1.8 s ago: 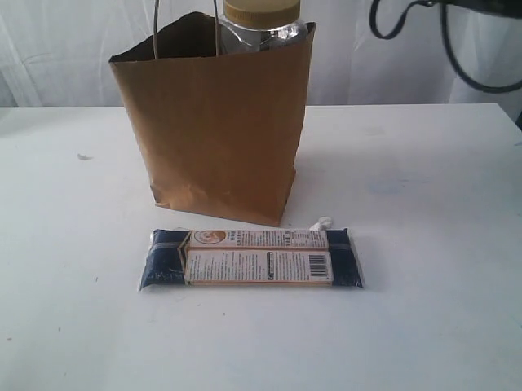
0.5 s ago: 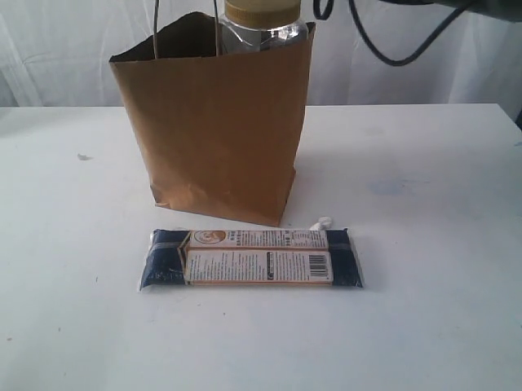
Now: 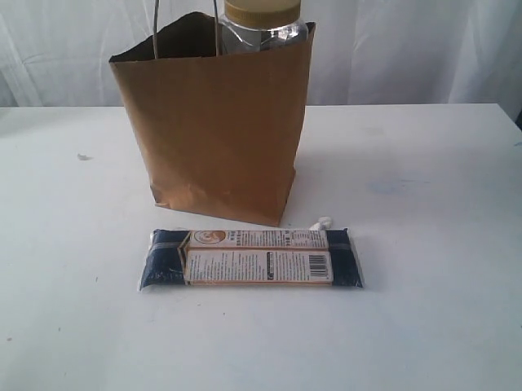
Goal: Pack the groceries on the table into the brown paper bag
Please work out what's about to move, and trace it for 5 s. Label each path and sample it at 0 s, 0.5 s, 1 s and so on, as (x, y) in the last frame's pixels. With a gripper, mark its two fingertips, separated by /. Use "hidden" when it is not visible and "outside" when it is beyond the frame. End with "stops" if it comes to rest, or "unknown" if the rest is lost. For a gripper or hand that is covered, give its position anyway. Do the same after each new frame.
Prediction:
small white candy: (325, 222) (325, 222) (325, 222) (325, 222) (325, 222) (325, 222) hidden (347, 102) hidden hidden hidden
robot's right gripper: outside (511, 154)/(511, 154) (367, 206)/(385, 201) (321, 204)/(346, 201) (311, 212)/(333, 208) (314, 223)/(334, 217) (320, 213)/(328, 211) (339, 119)/(347, 118) outside outside outside

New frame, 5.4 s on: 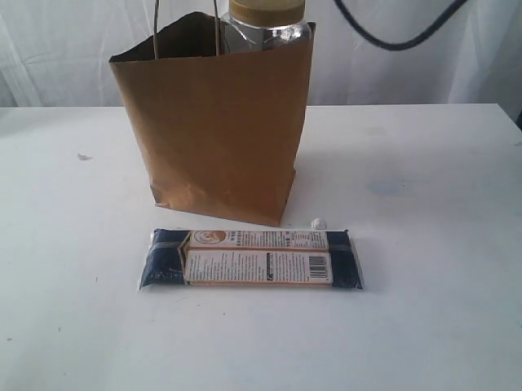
small white candy: (318, 224) (318, 224) (318, 224) (318, 224) hidden hidden hidden hidden (310, 106) hidden hidden
robot's right gripper: outside outside (474, 62)/(474, 62) (357, 209)/(373, 202) (313, 207)/(331, 200) (312, 217)/(329, 210) (310, 221)/(327, 215) (348, 199)/(354, 197) outside outside outside

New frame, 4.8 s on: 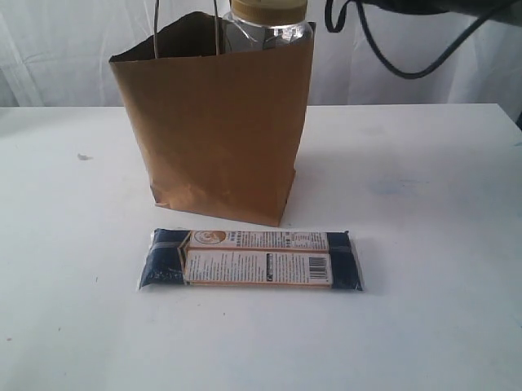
robot's right gripper: outside outside outside outside outside (362, 222)/(362, 222) (280, 262)/(280, 262) (214, 274)/(223, 245) (206, 301)/(225, 239) (202, 300)/(229, 242) (212, 318)/(243, 254)

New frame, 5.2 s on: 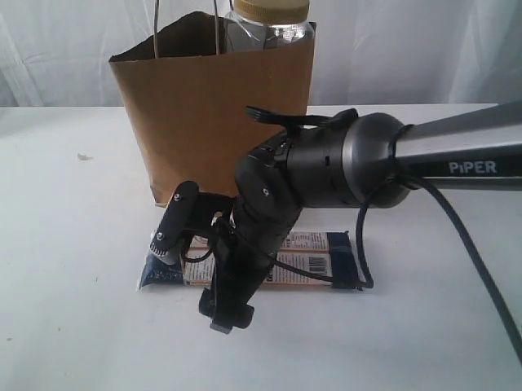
blue spaghetti packet: (251, 259) (251, 259) (251, 259) (252, 259) (254, 258) (256, 257) (277, 209) (307, 124) (325, 73) hidden hidden
robot's right gripper: (217, 318)/(240, 250) (209, 285)/(228, 223) (200, 279)/(204, 218) (201, 285)/(213, 229) (199, 290)/(209, 235) (203, 276)/(208, 249) (186, 220)/(199, 198) (238, 132)/(264, 105) outside outside outside

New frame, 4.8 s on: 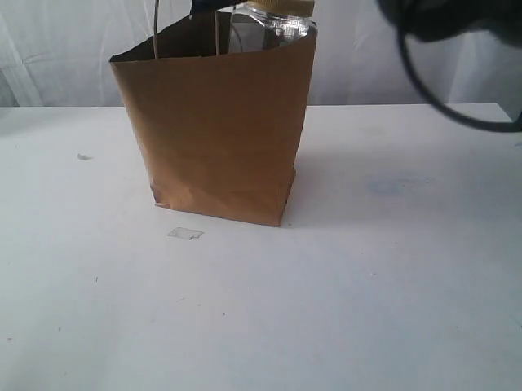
blue spaghetti packet: hidden hidden hidden hidden hidden hidden (191, 91) (191, 103) (191, 104) (191, 97) (188, 98)

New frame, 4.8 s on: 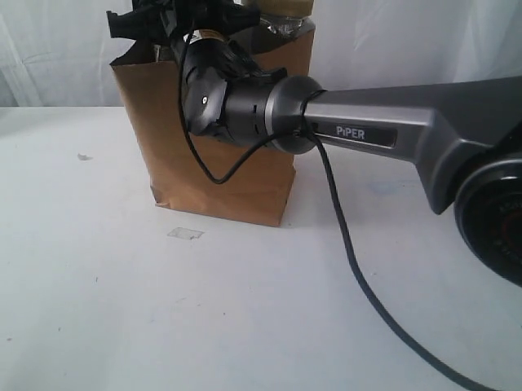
blue spaghetti packet: (188, 98) (188, 99) (185, 90) (180, 86) (163, 104) (153, 116) stops

